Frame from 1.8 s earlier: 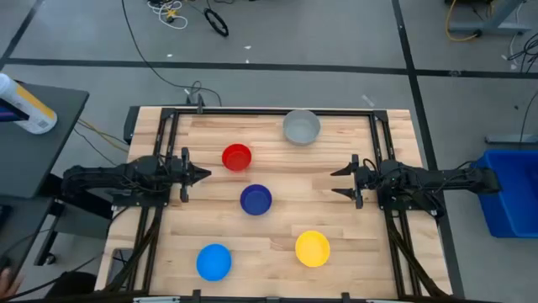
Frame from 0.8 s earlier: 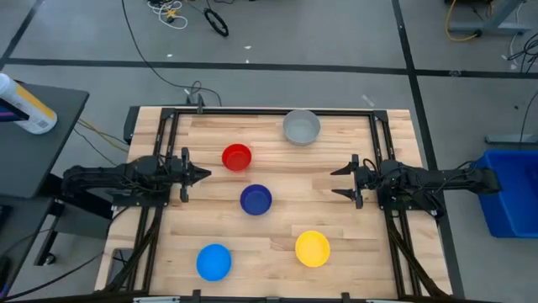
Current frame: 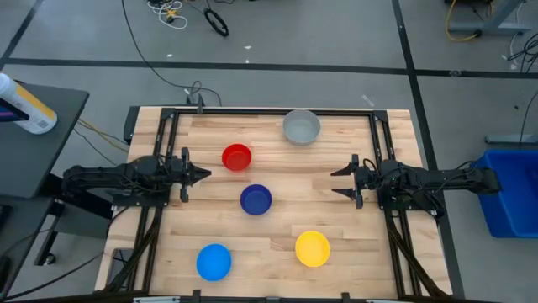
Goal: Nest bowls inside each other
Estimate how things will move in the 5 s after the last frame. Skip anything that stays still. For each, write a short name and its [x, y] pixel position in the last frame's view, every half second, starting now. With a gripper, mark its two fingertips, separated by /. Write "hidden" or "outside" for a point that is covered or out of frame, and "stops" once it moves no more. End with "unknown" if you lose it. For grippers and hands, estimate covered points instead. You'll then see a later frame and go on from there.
robot's left gripper: [211, 172]/[211, 173] [211, 170]/[211, 171] [211, 168]/[211, 169] [211, 167]/[211, 168] [210, 166]/[210, 167] [208, 157]/[208, 158] stops
robot's right gripper: [331, 189]/[331, 174] [331, 187]/[331, 174] [332, 173]/[333, 162] [335, 159]/[338, 150] [331, 163]/[334, 156] [329, 163]/[333, 156] [312, 189]/[313, 182] [316, 224]/[316, 216] [315, 239]/[316, 231] [314, 241]/[315, 233] [315, 238]/[316, 229]

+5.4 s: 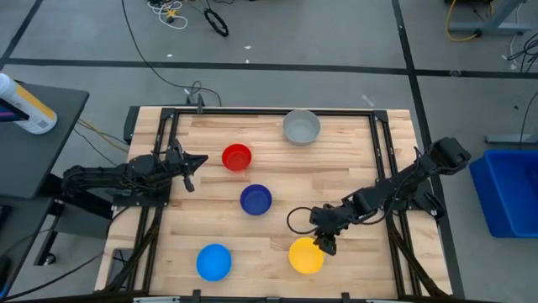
yellow bowl: [306, 255] [311, 257] [303, 236] [287, 194] [291, 141] [301, 122] [303, 123] [302, 125] stops
robot's right gripper: [314, 244]/[315, 235] [314, 245]/[316, 236] [311, 239]/[311, 238] [290, 177]/[290, 177] [298, 119]/[298, 119] [311, 106]/[311, 106] [308, 117]/[308, 117] [304, 121]/[306, 120] [297, 122]/[302, 115] [274, 172]/[275, 165] [266, 191]/[268, 183]

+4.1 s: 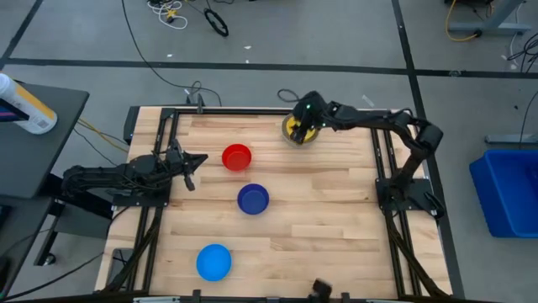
dark blue bowl: [253, 199] [253, 199] [253, 199] [253, 199] [259, 208] [264, 171] [279, 153] [294, 136] [300, 129] stops
robot's right gripper: [291, 128]/[295, 120] [272, 180]/[273, 172] [265, 192]/[267, 184] [261, 194]/[263, 186] [259, 195]/[259, 195] [270, 156]/[270, 155] [301, 107]/[301, 107] [308, 115]/[308, 115] [308, 123]/[308, 123] [305, 124]/[310, 119] [302, 122]/[307, 116]

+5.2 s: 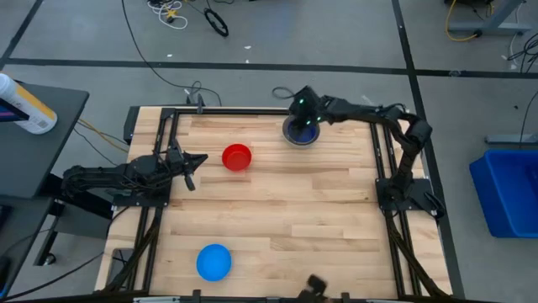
red bowl: [236, 157] [236, 157] [236, 157] [241, 156] [246, 155] [247, 156] [247, 157] [247, 157] [247, 158] [249, 163] [268, 142]
robot's right gripper: [289, 128]/[294, 122] [258, 157]/[260, 150] [247, 151]/[250, 146] [248, 154]/[252, 149] [248, 167]/[252, 163] [247, 167]/[251, 163] [244, 155]/[248, 149] [257, 152]/[262, 145] [259, 156]/[263, 151] [256, 159]/[256, 159] [273, 129]/[273, 129]

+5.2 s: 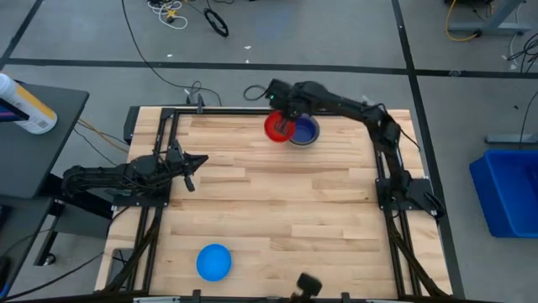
red bowl: [280, 126] [303, 120] [300, 134] stops
robot's left gripper: [208, 156]/[208, 157] [208, 156]/[208, 157] [208, 156]/[208, 157] [208, 156]/[208, 157] [208, 157]/[209, 158] [217, 179]/[217, 182] [221, 203]/[220, 208] [206, 220]/[204, 228] [204, 234]/[203, 246] [212, 239]/[211, 250] [214, 239]/[213, 249]
robot's right gripper: [288, 114]/[288, 114] [312, 110]/[312, 110] [309, 124]/[309, 124] [306, 127]/[308, 124] [305, 110]/[311, 103] [266, 174]/[267, 164] [273, 213]/[274, 202] [277, 230]/[276, 217] [279, 237]/[279, 224] [283, 245]/[282, 233] [283, 245]/[282, 233]

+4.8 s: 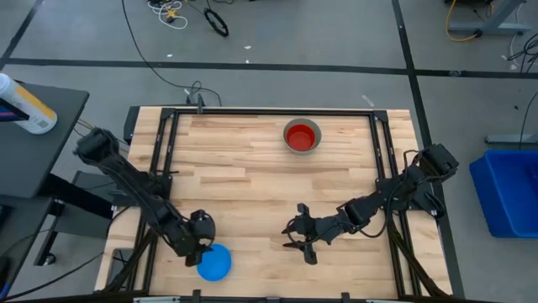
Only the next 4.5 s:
light blue bowl: [214, 262] [214, 261] [215, 256] [217, 253] [222, 250] [224, 248] [233, 239] [265, 201] [289, 164] [293, 139]
robot's left gripper: [214, 240]/[213, 250] [215, 240]/[214, 246] [217, 240]/[217, 240] [221, 236]/[221, 237] [224, 234]/[224, 234] [226, 231]/[226, 232] [232, 227]/[232, 227] [264, 180]/[264, 180] [293, 145]/[293, 146] [293, 116]/[293, 117]
robot's right gripper: [283, 245]/[282, 233] [285, 245]/[284, 233] [282, 245]/[282, 244] [314, 215]/[314, 215] [329, 197]/[329, 197] [339, 188]/[339, 188] [341, 183]/[341, 183] [342, 166]/[343, 166] stops

